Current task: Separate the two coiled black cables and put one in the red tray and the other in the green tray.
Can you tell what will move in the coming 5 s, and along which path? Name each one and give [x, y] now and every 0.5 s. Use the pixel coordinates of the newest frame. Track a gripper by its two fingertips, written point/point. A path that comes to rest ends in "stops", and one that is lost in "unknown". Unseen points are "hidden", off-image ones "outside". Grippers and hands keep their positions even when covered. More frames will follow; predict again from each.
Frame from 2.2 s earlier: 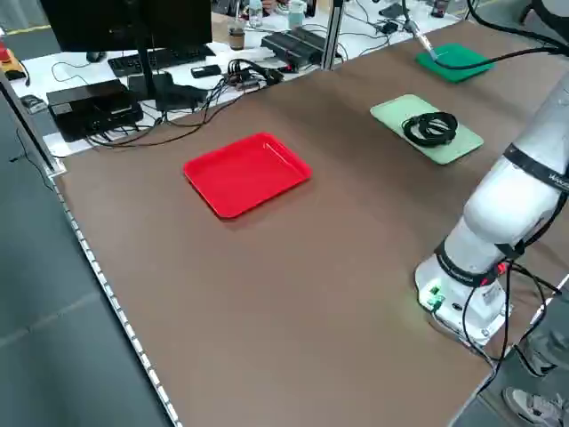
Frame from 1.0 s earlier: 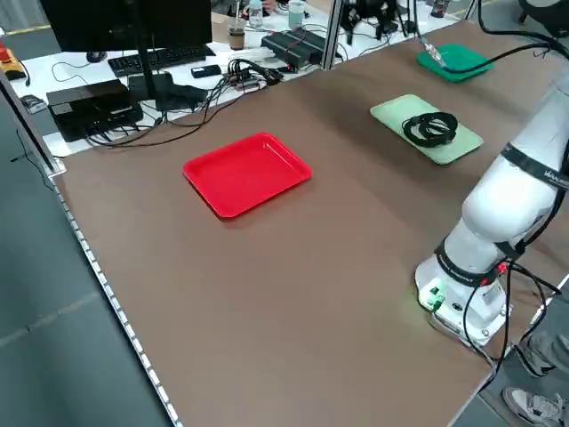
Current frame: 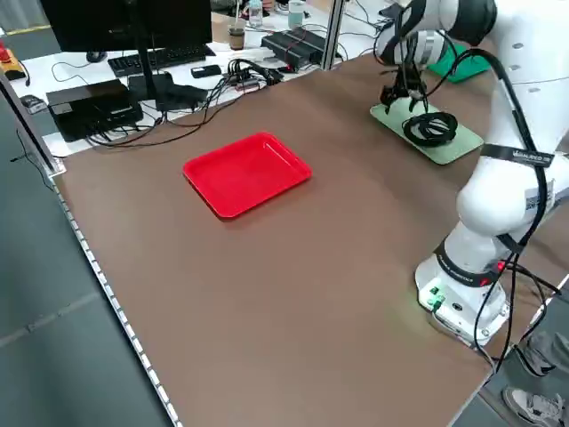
large coiled black cable: [429, 129] [429, 129] [429, 129] [429, 128] [429, 127] [424, 116] [433, 95] [445, 76] [449, 68] [453, 60] [457, 54]
small coiled black cable: [434, 127] [434, 127] [434, 127] [433, 126] [431, 126] [428, 115] [436, 94] [446, 75] [449, 68] [452, 61] [455, 55]
black robot gripper: [387, 113]/[412, 110] [392, 130]/[420, 126] [396, 129]/[422, 126] [401, 130]/[420, 128] [407, 131]/[417, 129] [409, 112]/[418, 110] [419, 88]/[427, 86] [429, 68]/[437, 66] [432, 63]/[440, 61] [436, 57]/[444, 55] [438, 52]/[447, 50]

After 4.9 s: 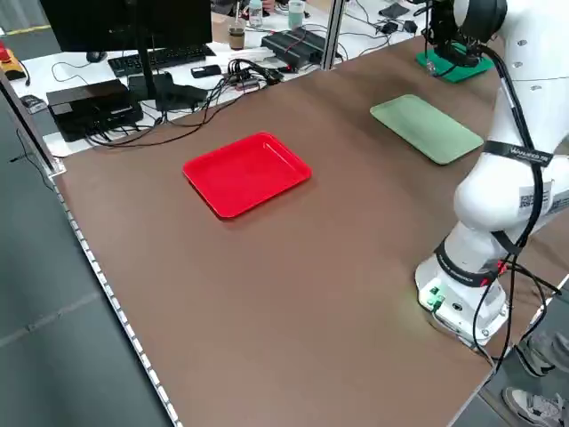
large coiled black cable: [457, 54] [458, 52] [457, 52] [455, 55] [427, 62] [382, 72] [334, 94] [285, 119] [254, 143] [247, 165] [246, 170]
black robot gripper: [438, 52]/[446, 51] [438, 51]/[448, 49] [437, 51]/[446, 49] [434, 52]/[442, 50] [407, 58]/[414, 56] [363, 67]/[370, 65] [313, 88]/[320, 86] [262, 113]/[270, 111] [227, 126]/[239, 124] [213, 123]/[238, 119] [239, 72]/[270, 66]

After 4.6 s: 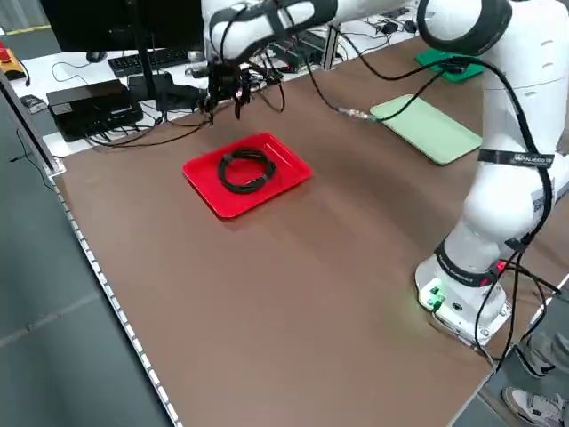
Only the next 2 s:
black robot gripper: [211, 122]/[238, 118] [246, 60]/[278, 52] outside outside outside

